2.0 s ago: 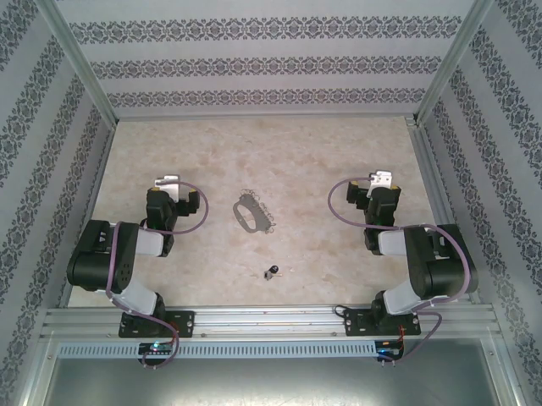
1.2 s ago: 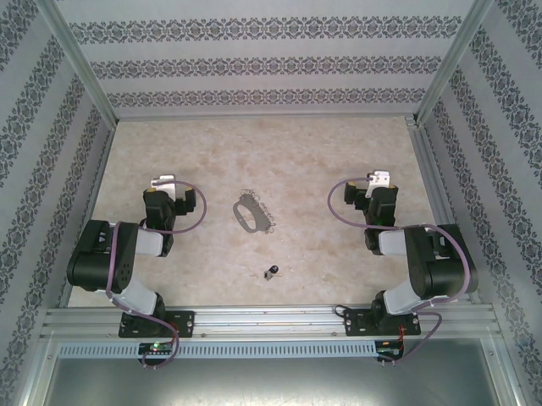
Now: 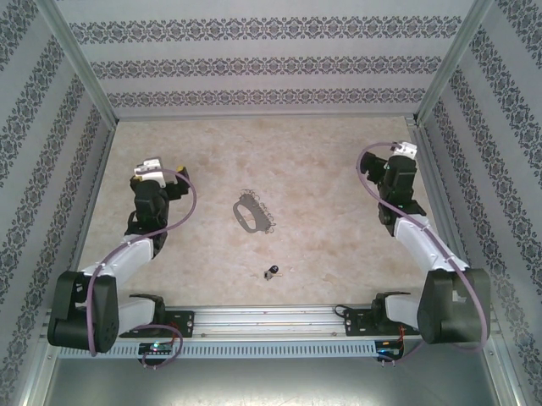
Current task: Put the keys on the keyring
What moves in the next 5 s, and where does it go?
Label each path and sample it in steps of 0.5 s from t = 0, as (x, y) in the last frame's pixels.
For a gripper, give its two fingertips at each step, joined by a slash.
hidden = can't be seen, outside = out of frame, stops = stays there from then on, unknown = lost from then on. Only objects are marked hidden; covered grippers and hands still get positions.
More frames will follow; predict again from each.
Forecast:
robot's left gripper: (147, 173)/(178, 168) (191, 168)/(222, 166) (214, 197)/(243, 197) (209, 199)/(239, 199) (212, 191)/(242, 191) stops
robot's right gripper: (369, 153)/(398, 164) (339, 179)/(363, 185) (287, 230)/(306, 230) (274, 233)/(289, 233) (266, 229)/(281, 229) (268, 224)/(278, 225) (267, 229)/(275, 230) (264, 230)/(271, 230) (258, 223)/(265, 223) (262, 225)/(269, 225) (262, 227)/(269, 227)

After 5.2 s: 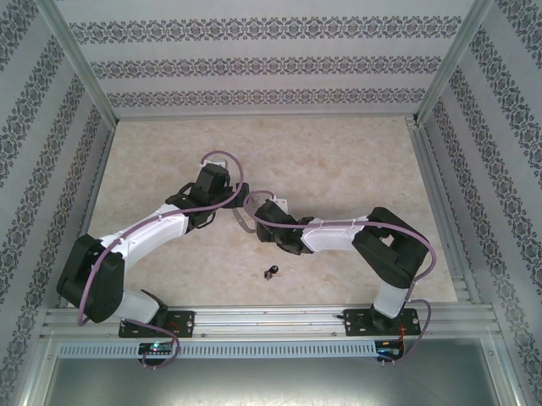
grey metal plate with keyrings: (253, 212) (253, 212) (254, 210) (269, 210) (273, 209) (272, 206) (271, 205) (269, 208) (254, 212) (239, 218) (242, 222)
robot's left gripper: (213, 190)/(242, 190) (213, 190)/(243, 190) (215, 190)/(244, 190) (219, 184)/(248, 184) (231, 185)/(258, 187) (247, 186)/(264, 188) (260, 188)/(269, 190) (265, 190)/(273, 192) (235, 173)/(248, 175) (233, 178)/(248, 180) (236, 181)/(251, 183)
robot's right gripper: (263, 227)/(269, 227) (266, 227)/(269, 227) (271, 225)/(271, 225) (278, 197)/(278, 197) (277, 192)/(278, 192) (278, 182)/(278, 182) (277, 186)/(277, 186) (277, 186)/(277, 186) (258, 186)/(258, 186) (262, 214)/(262, 214) (264, 224)/(267, 223)

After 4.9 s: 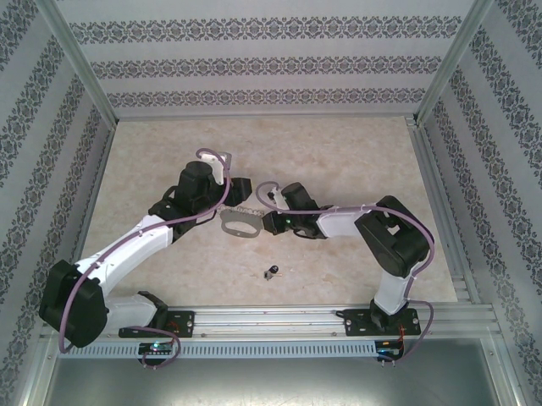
grey metal plate with keyrings: (242, 222) (243, 222) (244, 222) (246, 222) (246, 222) (246, 222) (246, 222) (250, 219) (258, 212) (266, 204) (274, 197)
robot's left gripper: (235, 181)/(250, 183) (237, 181)/(251, 183) (238, 183)/(252, 184) (238, 182)/(253, 183) (238, 181)/(253, 183) (240, 183)/(254, 184) (240, 182)/(254, 184) (240, 182)/(255, 184) (248, 173)/(262, 176) (265, 171)/(273, 174) (275, 170)/(280, 173)
robot's right gripper: (264, 222)/(267, 222) (265, 225)/(270, 223) (264, 221)/(272, 219) (270, 226)/(278, 225) (271, 229)/(279, 228) (268, 226)/(275, 225) (271, 225)/(272, 225) (276, 220)/(276, 220) (282, 191)/(282, 191) (296, 175)/(296, 175) (290, 176)/(290, 176)

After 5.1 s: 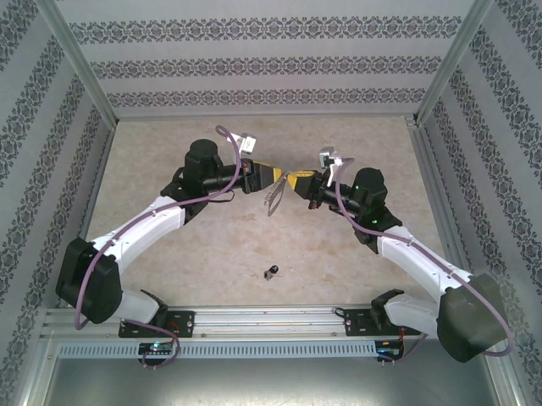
grey metal plate with keyrings: (276, 195) (283, 192) (281, 193) (278, 194) (281, 195) (284, 196) (285, 199) (284, 198) (280, 201) (277, 211) (278, 213)
robot's left gripper: (275, 170)/(280, 172) (276, 171)/(281, 174) (277, 170)/(282, 173) (280, 170)/(284, 173) (283, 168)/(285, 170) (284, 170)/(285, 170) (284, 174)/(285, 174) (279, 178)/(279, 179) (276, 183)/(277, 184) (281, 189)/(281, 190) (283, 190)/(283, 190)
robot's right gripper: (290, 176)/(290, 176) (289, 174)/(289, 174) (287, 174)/(287, 174) (287, 174)/(287, 174) (287, 174)/(287, 174) (287, 174)/(287, 174) (305, 177)/(318, 174) (313, 190)/(335, 193) (300, 197)/(317, 193) (291, 193)/(298, 188) (286, 190)/(289, 187)

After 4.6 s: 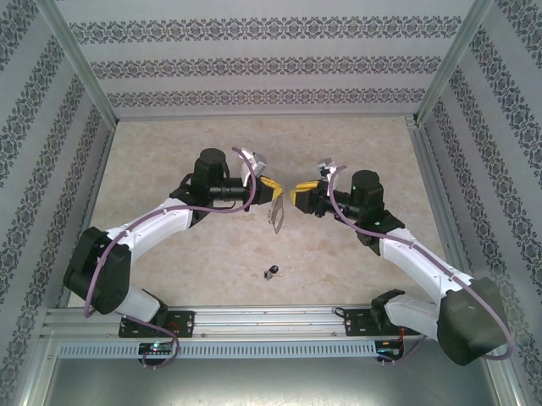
grey metal plate with keyrings: (276, 213) (278, 212) (279, 209) (283, 202) (279, 196) (274, 195) (277, 198) (277, 203) (278, 207) stops
robot's left gripper: (281, 190)/(281, 190) (283, 190)/(283, 190) (283, 190)/(283, 190) (275, 177)/(280, 183) (277, 174)/(281, 178) (280, 171)/(282, 175) (281, 173)/(281, 173) (278, 184)/(279, 184) (273, 186)/(273, 186) (277, 190)/(278, 190) (278, 191)/(278, 191)
robot's right gripper: (290, 193)/(296, 188) (285, 190)/(288, 188) (285, 191)/(285, 191) (290, 185)/(290, 185) (289, 174)/(289, 174) (286, 172)/(286, 172) (285, 172)/(285, 172) (298, 170)/(307, 166) (284, 187)/(290, 183) (280, 189)/(284, 185) (280, 190)/(280, 189)

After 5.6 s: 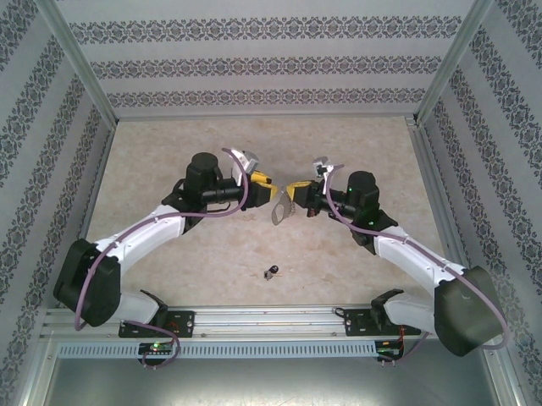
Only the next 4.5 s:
robot's left gripper: (271, 181)/(277, 190) (272, 175)/(277, 182) (280, 176)/(283, 181) (283, 174)/(284, 177) (283, 177)/(283, 177) (282, 179)/(282, 180) (280, 189)/(280, 190) stops
robot's right gripper: (288, 188)/(288, 188) (291, 178)/(291, 178) (288, 176)/(288, 176) (287, 176)/(287, 176) (295, 173)/(300, 169) (300, 181)/(307, 177) (292, 190)/(298, 185) (283, 192)/(288, 187) (282, 193)/(284, 190) (282, 191)/(282, 190)

